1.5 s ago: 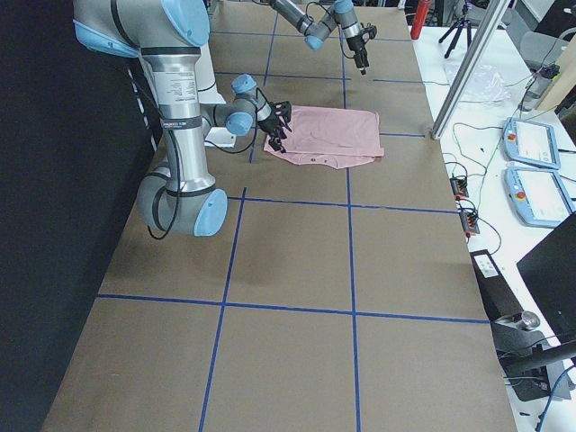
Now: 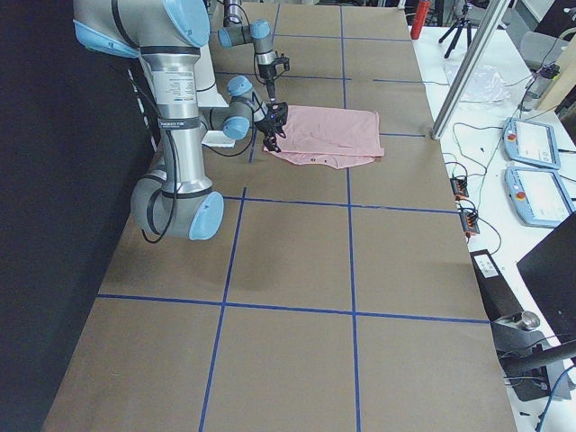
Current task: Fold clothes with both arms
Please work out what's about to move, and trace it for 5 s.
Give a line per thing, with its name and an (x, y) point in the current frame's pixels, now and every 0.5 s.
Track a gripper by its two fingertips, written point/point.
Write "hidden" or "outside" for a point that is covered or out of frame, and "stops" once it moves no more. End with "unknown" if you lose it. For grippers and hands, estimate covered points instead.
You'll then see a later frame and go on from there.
robot's right gripper: (282, 134)/(280, 152) (282, 134)/(279, 152) (282, 134)/(279, 152) (282, 135)/(279, 152) (281, 135)/(279, 152) (281, 135)/(279, 152) (278, 134)/(275, 151) (269, 132)/(262, 145) (270, 137)/(263, 146) (270, 143)/(263, 152) (269, 145)/(263, 152)

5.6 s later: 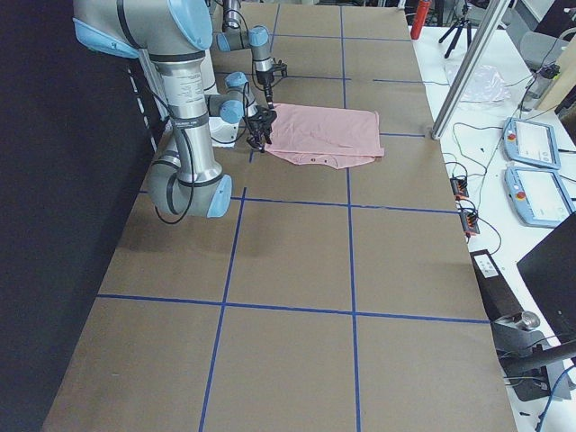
pink shirt: (324, 136) (324, 136) (324, 136) (322, 135) (318, 133) (308, 129) (297, 125) (301, 127) (309, 129) (312, 128) (314, 128)
robot's left gripper: (271, 110)/(271, 110) (271, 110)/(271, 110) (271, 110)/(271, 110) (271, 110)/(271, 110) (268, 98)/(268, 98) (258, 69)/(258, 69) (277, 73)/(277, 73) (317, 85)/(317, 85) (340, 99)/(340, 101) (344, 94)/(344, 102) (344, 86)/(343, 96)
robot's right gripper: (270, 145)/(264, 152) (271, 145)/(265, 153) (270, 148)/(269, 150) (270, 148)/(269, 148) (268, 136)/(267, 136) (256, 118)/(256, 119) (264, 113)/(263, 113) (311, 120)/(310, 121) (344, 138)/(343, 140) (350, 133)/(346, 144) (350, 126)/(345, 140)

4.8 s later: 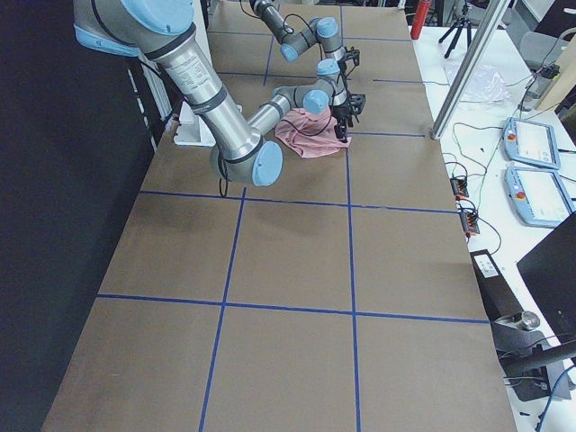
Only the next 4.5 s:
robot's left gripper: (345, 90)/(344, 100) (344, 74)/(341, 84) (347, 35)/(341, 45) outside/(336, 7) outside outside stops
robot's right gripper: (351, 128)/(345, 142) (349, 128)/(345, 143) (339, 155)/(341, 172) (326, 213)/(330, 235) (312, 250)/(312, 278) (280, 280)/(276, 310) (271, 286)/(266, 317) (273, 284)/(269, 316) stops

